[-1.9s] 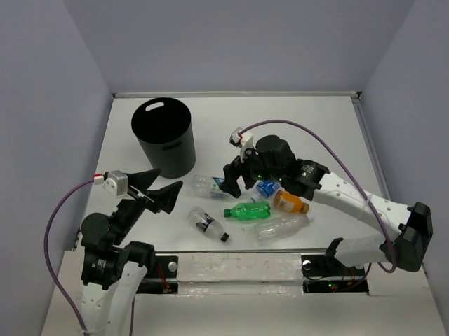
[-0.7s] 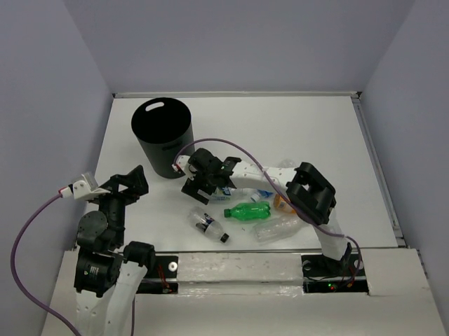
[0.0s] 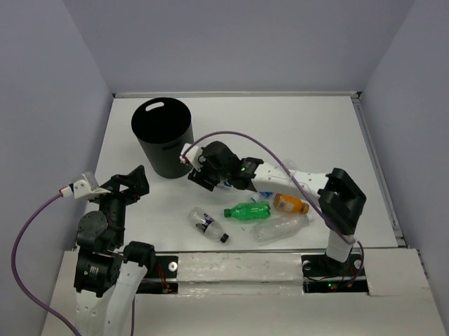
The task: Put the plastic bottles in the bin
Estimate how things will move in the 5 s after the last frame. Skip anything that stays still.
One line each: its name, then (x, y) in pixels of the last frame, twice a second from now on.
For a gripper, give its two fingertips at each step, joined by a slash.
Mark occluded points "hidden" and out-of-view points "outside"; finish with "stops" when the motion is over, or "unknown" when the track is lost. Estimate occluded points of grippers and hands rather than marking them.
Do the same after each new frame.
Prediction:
clear bottle with blue-green label: (215, 178) (178, 119) (163, 117) (169, 131) stops
small clear bottle with black cap: (208, 224) (208, 224) (208, 224) (208, 224) (209, 224) (208, 225) (203, 208) (173, 123) (161, 114) hidden hidden
robot's right gripper: (200, 179)/(207, 164) (170, 103)/(186, 87) (140, 98)/(159, 83) (170, 116)/(188, 102) (188, 208)/(202, 189) (197, 222)/(209, 206) (189, 201)/(200, 188) (156, 67)/(175, 57) (138, 100)/(159, 87) (224, 113)/(238, 110) (275, 159)/(299, 163)

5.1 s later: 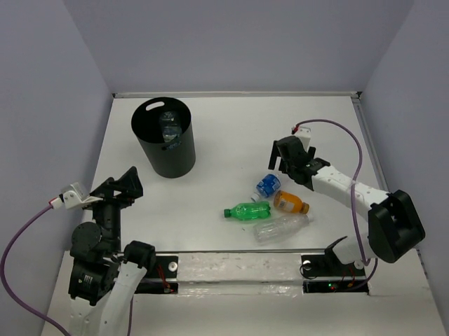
clear bottle with blue-green label: (171, 131) (171, 131) (171, 131) (171, 131) (171, 132) (171, 136) (170, 140) stops
clear bottle with blue label: (274, 180) (273, 179) (267, 171) (248, 129) (186, 90) (165, 114) (166, 131) stops
green bottle: (248, 211) (248, 211) (248, 211) (248, 211) (248, 211) (248, 211) (248, 211) (248, 211) (248, 211) (247, 208) (236, 190)
robot's right gripper: (276, 160)/(300, 164) (271, 165)/(291, 172) (268, 156)/(281, 163) (248, 110)/(263, 114) (174, 66)/(193, 60) (147, 94)/(168, 81) (176, 110)/(190, 99) (220, 190)/(234, 172) (235, 212)/(245, 192) (240, 218)/(247, 202) (230, 195)/(237, 181)

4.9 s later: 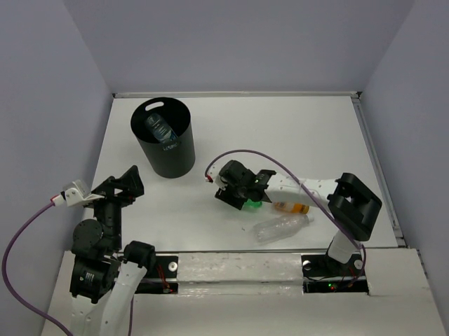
green bottle: (242, 200) (213, 150) (159, 111) (162, 106) (170, 129) (173, 139) stops
robot's left gripper: (113, 173)/(135, 163) (113, 173)/(135, 163) (113, 173)/(135, 163) (113, 173)/(136, 163) (114, 173)/(136, 163) (115, 172)/(138, 163) (133, 167)/(156, 164) (211, 184)/(226, 192) (268, 209)/(286, 230) (283, 208)/(298, 230) (282, 214)/(295, 235)
robot's right gripper: (233, 200)/(240, 186) (201, 153)/(213, 139) (149, 110)/(162, 96) (147, 104)/(164, 90) (175, 117)/(193, 103) (259, 173)/(281, 168) (276, 184)/(300, 184) (297, 144)/(321, 147) (303, 146)/(326, 147) (317, 147)/(340, 149) (313, 150)/(336, 150)

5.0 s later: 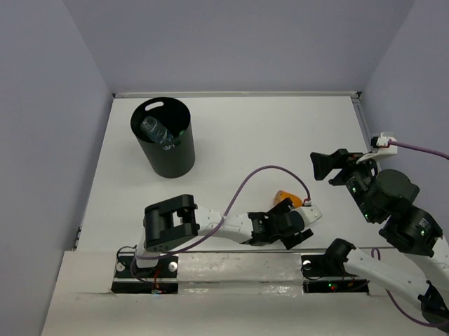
large clear bottle with white cap: (283, 228) (283, 227) (286, 218) (210, 121) (176, 98) (158, 97) (168, 111) stops
robot's left gripper: (282, 214)/(295, 235) (285, 218)/(295, 233) (282, 208)/(293, 224) (212, 115)/(231, 119) (136, 76)/(156, 71) (147, 89)/(165, 84) (154, 109)/(178, 102) (147, 107)/(172, 98) (136, 89)/(164, 83) (138, 143)/(164, 142) (159, 150)/(183, 154)
robot's right gripper: (313, 150)/(336, 150) (307, 151)/(330, 151) (313, 151)/(335, 151) (313, 151)/(334, 149) (292, 161)/(311, 155) (281, 166)/(298, 157) (270, 170)/(287, 160) (263, 179)/(282, 172) (267, 190)/(290, 183) (268, 199)/(292, 189) (277, 208)/(300, 200)

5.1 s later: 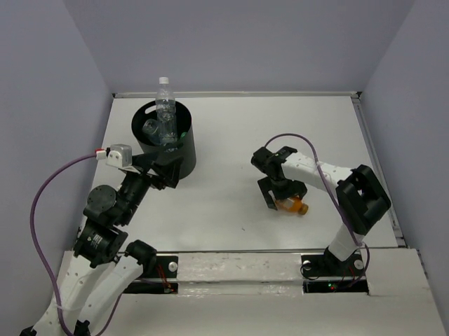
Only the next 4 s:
orange bottle: (290, 204) (281, 203) (262, 185) (187, 127) (161, 123) (162, 126) (170, 129) stops
robot's left gripper: (159, 150)/(184, 155) (160, 151)/(184, 155) (139, 152)/(165, 152) (110, 155)/(135, 148) (113, 155)/(138, 147) (113, 155)/(138, 147) (112, 154)/(137, 145) (121, 149)/(147, 144) (125, 143)/(150, 146)
robot's right gripper: (277, 208)/(300, 199) (272, 199)/(291, 191) (253, 176)/(269, 169) (174, 109)/(191, 100) (147, 115)/(161, 104) (146, 127)/(162, 112) (148, 118)/(167, 100) (215, 131)/(216, 130) (294, 147)/(315, 141)

